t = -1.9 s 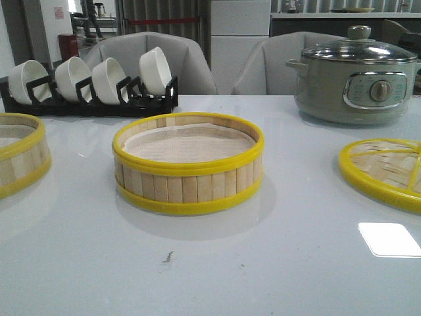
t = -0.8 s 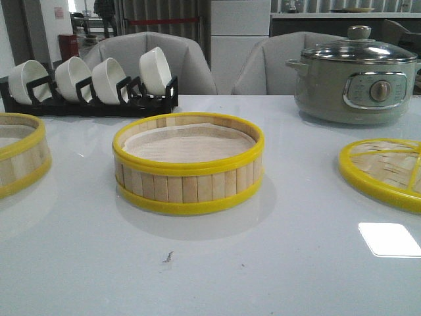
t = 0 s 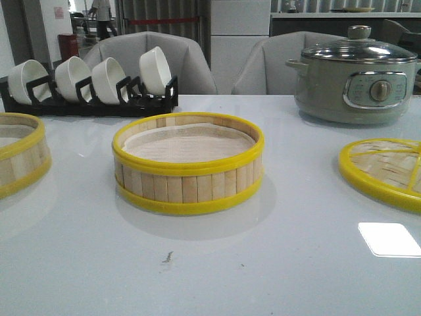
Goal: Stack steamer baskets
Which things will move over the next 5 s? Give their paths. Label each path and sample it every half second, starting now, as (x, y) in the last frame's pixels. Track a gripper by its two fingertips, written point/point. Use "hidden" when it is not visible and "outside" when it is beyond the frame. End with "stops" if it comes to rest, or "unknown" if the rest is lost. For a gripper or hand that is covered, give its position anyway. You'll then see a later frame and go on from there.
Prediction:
bamboo steamer basket with yellow rims: (18, 154) (18, 154) (18, 154) (18, 154) (18, 154) (18, 154) (18, 154) (18, 154) (18, 154) (20, 151) (28, 136)
left gripper: outside outside outside outside outside outside outside outside (1, 92)/(16, 90) (10, 137)/(49, 137) (40, 117)/(64, 119)

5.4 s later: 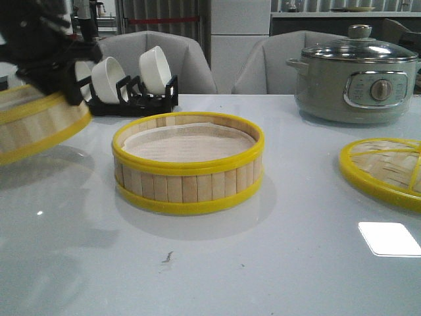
bamboo steamer basket with yellow rims: (34, 123) (99, 122) (163, 121) (188, 121) (188, 121) (187, 121) (186, 121) (186, 123) stops
left gripper: (64, 102)/(76, 103) (137, 109)/(151, 112) (210, 115)/(225, 120) (239, 119)/(255, 124) (239, 119)/(255, 124) (237, 120)/(253, 125) (236, 120)/(252, 125) (236, 124)/(253, 130) (233, 124)/(259, 130) (226, 79)/(257, 88) outside

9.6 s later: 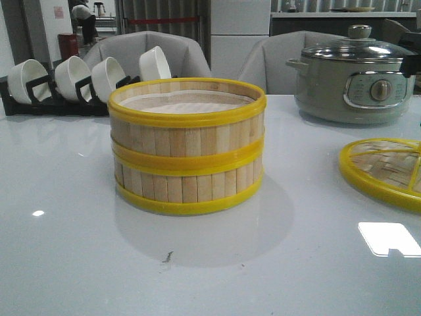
woven steamer lid with yellow rim: (389, 172) (389, 172) (389, 172) (389, 172) (389, 172) (382, 159) (366, 124) (351, 90) (295, 86) (229, 90) (188, 92)
right gripper: (420, 129)/(420, 129) (420, 122)/(420, 122) (417, 145)/(420, 145) (410, 150)/(420, 150) (406, 152)/(420, 151) (394, 138)/(412, 136) (370, 102)/(389, 100) (346, 65)/(366, 63) (288, 61)/(308, 58) (222, 64)/(241, 62) (182, 67)/(200, 65)

